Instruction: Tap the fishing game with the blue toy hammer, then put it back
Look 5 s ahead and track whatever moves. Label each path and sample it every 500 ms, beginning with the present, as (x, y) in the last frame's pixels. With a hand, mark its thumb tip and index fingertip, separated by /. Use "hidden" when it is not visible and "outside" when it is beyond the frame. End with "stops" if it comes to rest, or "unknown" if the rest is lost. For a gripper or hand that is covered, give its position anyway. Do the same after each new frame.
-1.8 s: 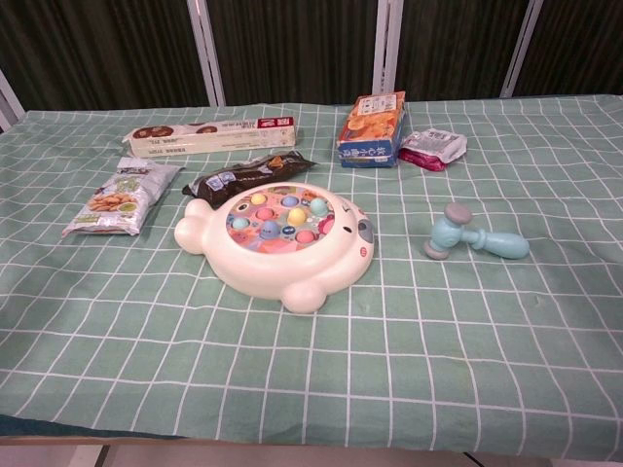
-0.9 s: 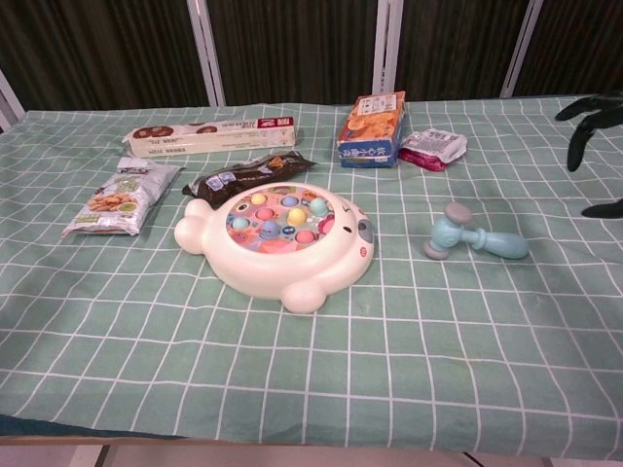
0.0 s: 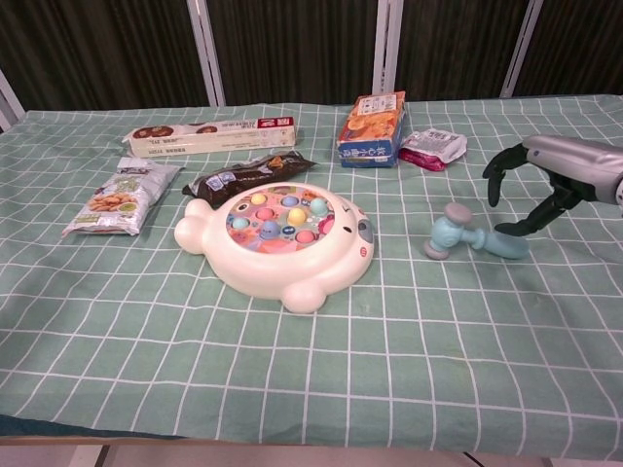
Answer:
blue toy hammer: (474, 236) (474, 236) (474, 236) (474, 236) (474, 236) (474, 236) (475, 236) (474, 234) (473, 233) (471, 220) (413, 167)
right robot hand: (494, 228)/(493, 206) (472, 237)/(469, 218) (469, 237)/(468, 223) (466, 239)/(466, 227) (465, 241)/(465, 228) (464, 242)/(464, 225) (463, 241)/(465, 225) (462, 240)/(466, 226) (460, 239)/(466, 226) (458, 228)/(464, 211) (401, 177)/(404, 159)

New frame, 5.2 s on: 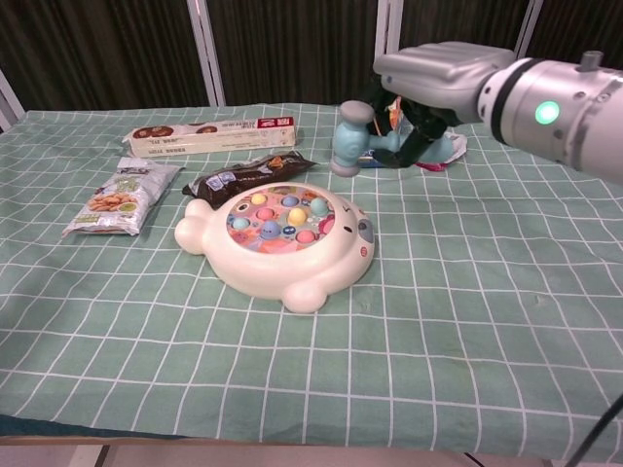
blue toy hammer: (386, 143) (314, 159) (307, 185) (302, 190) (311, 175) (326, 184) (345, 159) (351, 170) (381, 157) (444, 177) (482, 219)
right robot hand: (374, 154)/(376, 134) (303, 170)/(296, 150) (297, 196)/(288, 176) (294, 201)/(285, 182) (302, 187)/(294, 167) (319, 196)/(310, 175) (335, 172)/(328, 152) (342, 182)/(335, 163) (368, 168)/(365, 148) (432, 189)/(435, 169) (470, 230)/(473, 211)

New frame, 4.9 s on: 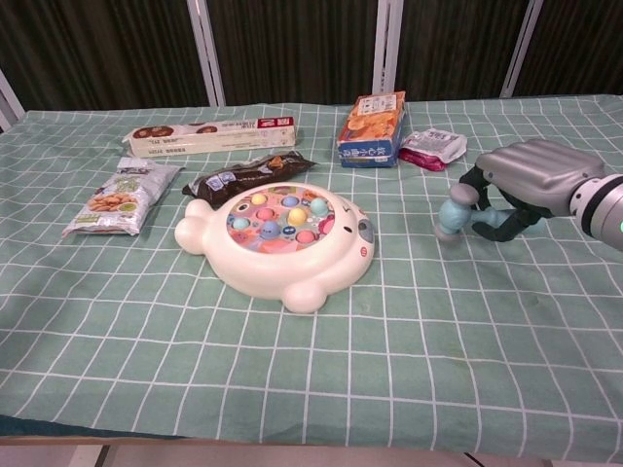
blue toy hammer: (484, 215) (478, 231) (486, 238) (493, 238) (497, 236) (498, 236) (499, 236) (499, 236) (496, 238) stops
right robot hand: (472, 226)/(475, 207) (465, 240)/(468, 222) (470, 247)/(471, 225) (472, 247)/(474, 225) (480, 244)/(478, 222) (483, 244)/(479, 221) (477, 245)/(477, 222) (474, 243)/(476, 218) (472, 246)/(473, 219) (472, 250)/(472, 223) (475, 253)/(473, 225)

